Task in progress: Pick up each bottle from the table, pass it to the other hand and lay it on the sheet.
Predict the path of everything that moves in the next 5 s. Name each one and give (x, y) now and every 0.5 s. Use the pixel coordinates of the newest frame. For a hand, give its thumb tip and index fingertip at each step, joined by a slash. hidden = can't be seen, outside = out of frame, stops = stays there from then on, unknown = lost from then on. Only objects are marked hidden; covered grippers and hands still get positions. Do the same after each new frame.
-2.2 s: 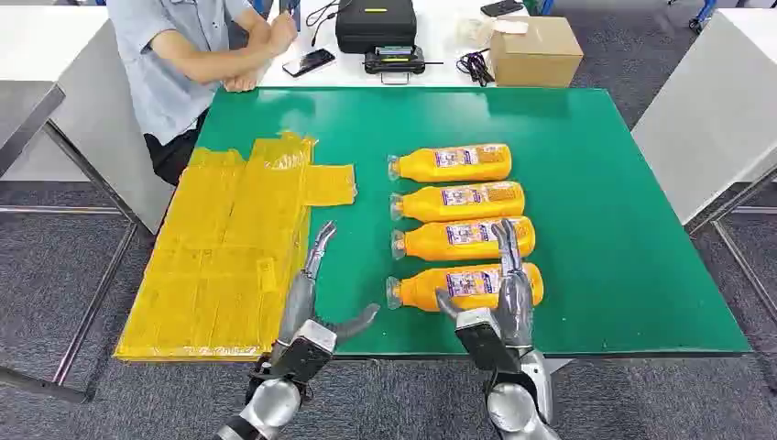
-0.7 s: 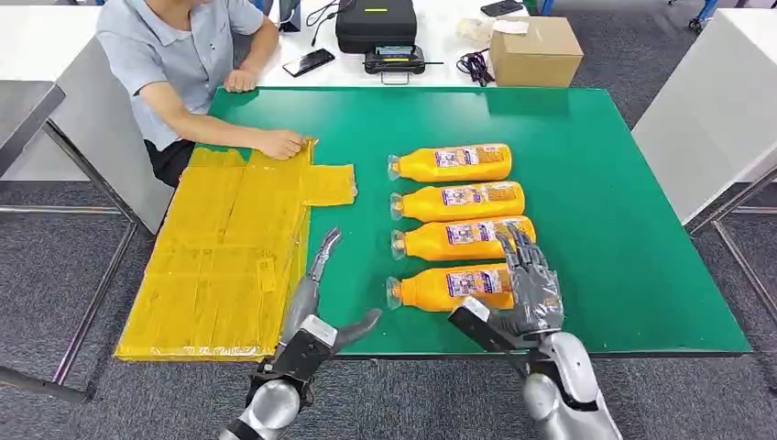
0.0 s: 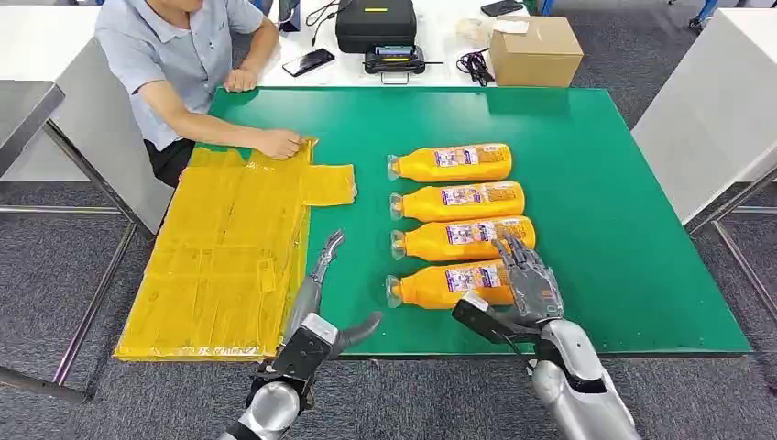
orange detergent bottle: (465, 288) (465, 288) (466, 290) (467, 291) (467, 293) (464, 292) (460, 291) (456, 284) (452, 249) (433, 249) (406, 264)
left robot hand: (380, 316)/(341, 231) (385, 316)/(345, 233) (388, 314)/(348, 232) (391, 313)/(351, 230) (395, 311)/(354, 228) (392, 307)/(349, 226) (390, 302)/(344, 224) (383, 299)/(335, 224) (358, 297)/(313, 231) (363, 309)/(338, 242) (378, 326)/(353, 248)
right robot hand: (469, 298)/(494, 241) (471, 312)/(489, 258) (477, 313)/(491, 260) (482, 314)/(492, 263) (488, 315)/(494, 265) (491, 316)/(492, 269) (493, 317)/(490, 273) (491, 316)/(488, 272) (471, 305)/(488, 250) (450, 309)/(469, 254) (424, 329)/(437, 269)

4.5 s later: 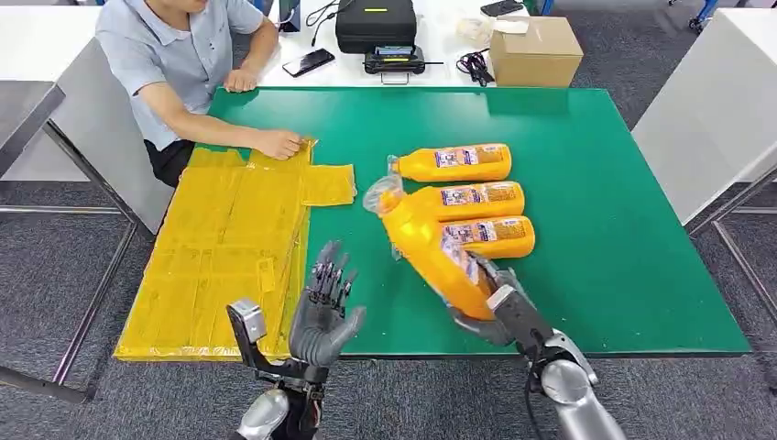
orange detergent bottle: (433, 249) (406, 264) (386, 279) (367, 294) (364, 290) (345, 275) (325, 259) (302, 241) (271, 241) (257, 246) (255, 244)
left robot hand: (363, 309)/(338, 242) (378, 326)/(353, 248) (376, 322)/(355, 245) (369, 312)/(353, 239) (367, 305)/(358, 252) (353, 297)/(349, 241) (339, 289)/(339, 231) (321, 277)/(326, 217) (300, 265)/(301, 213) (293, 263)/(291, 219) (293, 263)/(293, 221)
right robot hand: (450, 309)/(469, 254) (424, 329)/(437, 269) (408, 342)/(420, 281) (395, 352)/(407, 292) (393, 350)/(407, 288) (399, 345)/(413, 276) (405, 340)/(420, 264) (410, 335)/(425, 254) (402, 334)/(418, 252) (396, 334)/(410, 251) (394, 335)/(406, 251)

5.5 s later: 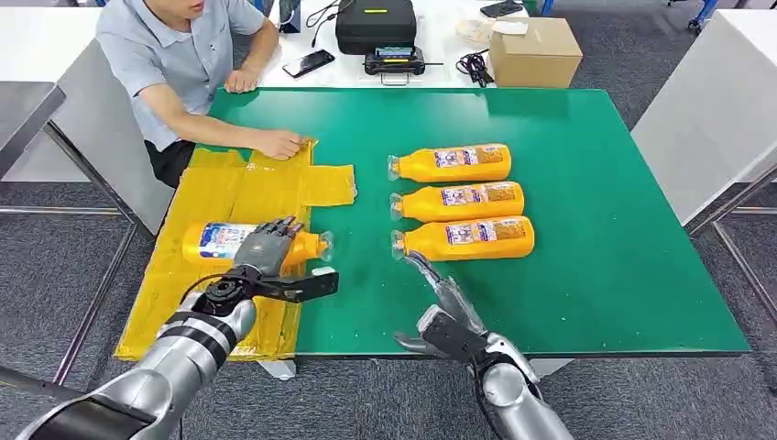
orange detergent bottle: (257, 244) (260, 244) (260, 244) (260, 244) (260, 244) (260, 207) (261, 144) (261, 131) stops
orange detergent bottle: (465, 238) (465, 238) (465, 238) (465, 252) (466, 270) (466, 277) (465, 277) (464, 276) (461, 273) (461, 273) (462, 266)
left robot hand: (299, 263)/(301, 225) (333, 265)/(345, 206) (334, 245)/(281, 182) (355, 262)/(294, 190) (383, 291)/(333, 207) (396, 305)/(351, 216) (399, 309)/(355, 218) (411, 313)/(368, 217) (423, 316)/(385, 216) (427, 320)/(395, 218) (429, 322)/(399, 219)
right robot hand: (396, 337)/(406, 253) (401, 332)/(422, 250) (413, 319)/(447, 241) (433, 317)/(462, 241) (453, 318)/(473, 243) (469, 320)/(484, 248) (482, 322)/(495, 255) (474, 306)/(488, 238) (460, 300)/(469, 236) (461, 295)/(473, 235) (465, 286)/(481, 238)
human hand (person's right) on the left: (297, 137)/(301, 145) (299, 137)/(304, 145) (317, 159)/(325, 168) (351, 196)/(356, 214) (387, 236)/(389, 264) (361, 207)/(364, 232) (292, 132)/(302, 145) (264, 83)/(272, 93) (266, 49)/(273, 58) (301, 75)/(308, 84) (302, 79)/(308, 88)
human hand (person's left) on the right: (226, 81)/(229, 90) (208, 72)/(207, 82) (184, 123)/(177, 133) (175, 137)/(168, 147) (171, 139)/(163, 148) outside outside (162, 141)/(161, 152) (157, 137)/(160, 151) (163, 126)/(169, 139) (167, 132)/(171, 146)

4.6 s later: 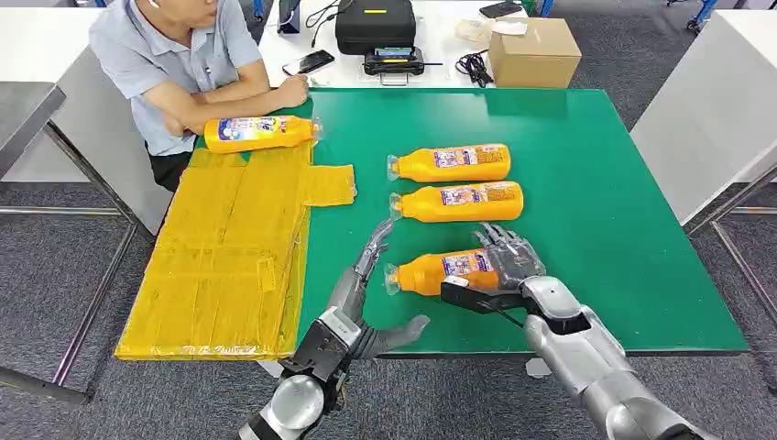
orange detergent bottle: (461, 272) (463, 265) (443, 256) (423, 248) (403, 244) (385, 259) (367, 261) (363, 260) (358, 259) (331, 246) (301, 236)
left robot hand: (427, 320)/(396, 218) (430, 322)/(399, 219) (403, 300)/(368, 221) (377, 278)/(337, 222) (359, 263)/(316, 226) (376, 275)/(336, 237) (387, 276)/(344, 224) (383, 272)/(340, 226) (376, 266)/(334, 227) (349, 264)/(329, 216) (323, 264)/(324, 209)
right robot hand: (461, 293)/(476, 232) (466, 284)/(482, 239) (452, 285)/(465, 237) (438, 286)/(448, 234) (423, 290)/(431, 236) (406, 308)/(410, 253) (393, 310)/(396, 253) (388, 311)/(393, 254) (387, 311)/(390, 250) (395, 313)/(398, 242) (396, 315)/(406, 239)
human hand (person's left) on the right: (165, 122)/(172, 134) (168, 135)/(171, 150) (170, 137)/(175, 152) (173, 139)/(178, 155) stops

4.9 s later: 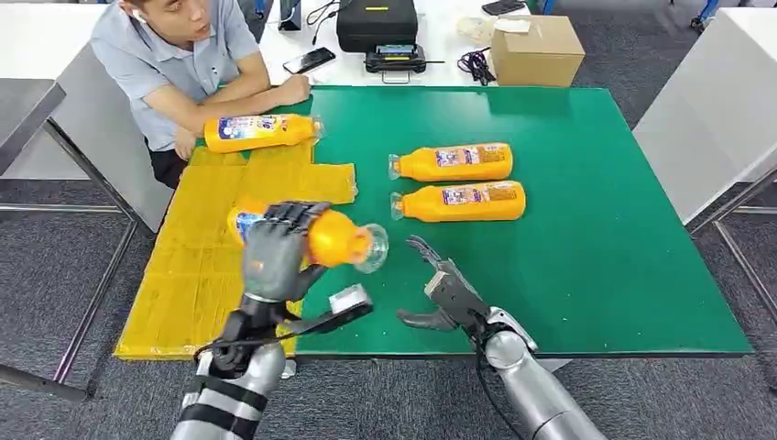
orange detergent bottle: (305, 233) (284, 245) (278, 243) (281, 237) (283, 233) (282, 242) stops
orange detergent bottle: (459, 202) (459, 202) (459, 202) (459, 202) (459, 202) (459, 202) (459, 202) (459, 202) (459, 213) (461, 243) (462, 272)
left robot hand: (325, 265)/(327, 207) (313, 262)/(314, 217) (306, 260)/(309, 218) (308, 259)/(312, 222) (313, 255)/(324, 207) (320, 256)/(335, 198) (331, 256)/(350, 196) (354, 253)/(352, 188) (373, 257)/(335, 182) (378, 267)/(335, 192) (384, 277)/(334, 203)
right robot hand: (398, 315)/(408, 239) (389, 314)/(397, 238) (386, 314)/(396, 238) (389, 313)/(399, 239) (391, 315)/(401, 242) (395, 321)/(406, 247) (399, 326)/(411, 252) (407, 312)/(429, 241) (420, 290)/(457, 222) (431, 292)/(469, 225) (441, 294)/(480, 228)
human hand (person's right) on the left: (302, 77)/(308, 86) (301, 76)/(307, 85) (301, 75)/(307, 85) (301, 75)/(307, 85) (301, 75)/(307, 85) (301, 75)/(307, 85) (301, 75)/(307, 85) (297, 67)/(303, 77) (306, 82)/(313, 95) (345, 152)/(351, 169) (383, 221)/(390, 244)
human hand (person's left) on the right: (176, 141)/(182, 158) (174, 141)/(180, 158) (175, 141)/(181, 157) (175, 141)/(181, 158) (174, 141)/(180, 158) (174, 141)/(180, 158) (175, 141)/(181, 158) (167, 137)/(173, 152) (156, 134)/(161, 146) (160, 140)/(164, 153) (164, 146)/(167, 160)

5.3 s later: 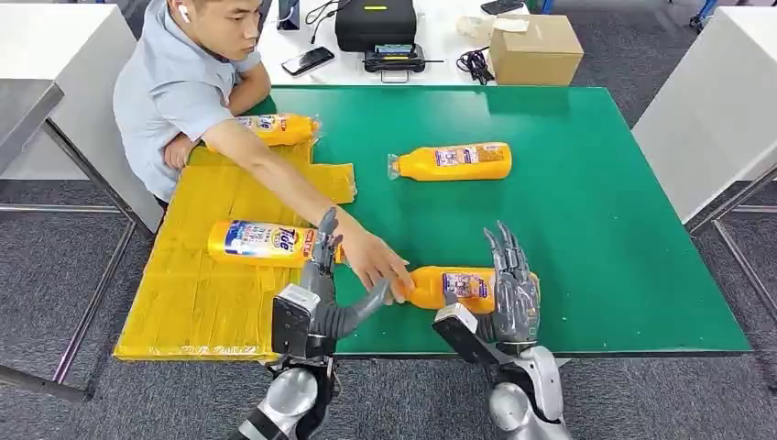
orange detergent bottle: (280, 244) (264, 200) (257, 166) (258, 153) stops
orange detergent bottle: (463, 289) (462, 288) (461, 284) (461, 280) (460, 279) (460, 278) (460, 278) (460, 278) (461, 280) (466, 278) (474, 277)
left robot hand: (387, 283)/(334, 209) (391, 290)/(341, 215) (396, 301)/(350, 222) (401, 310)/(359, 228) (406, 317)/(365, 232) (412, 320)/(375, 232) (420, 324)/(384, 235) (425, 325)/(391, 236) (431, 328)/(399, 236) (435, 327)/(404, 235) (433, 321)/(398, 227)
right robot hand: (448, 295)/(487, 230) (469, 300)/(489, 233) (485, 306)/(493, 238) (490, 308)/(496, 241) (488, 308)/(497, 241) (488, 306)/(498, 239) (488, 305)/(495, 240) (486, 307)/(490, 244) (486, 309)/(489, 250) (497, 304)/(499, 259) (504, 301)/(505, 261)
human hand (person's right) on the left: (407, 263)/(413, 288) (332, 199)/(324, 224) (300, 156)/(291, 178) (287, 107)/(286, 124) (267, 45)/(274, 56) (268, 40)/(276, 49) (264, 42)/(273, 52) (265, 45)/(275, 55) (262, 47)/(273, 56) (267, 50)/(278, 60) (266, 52)/(278, 61)

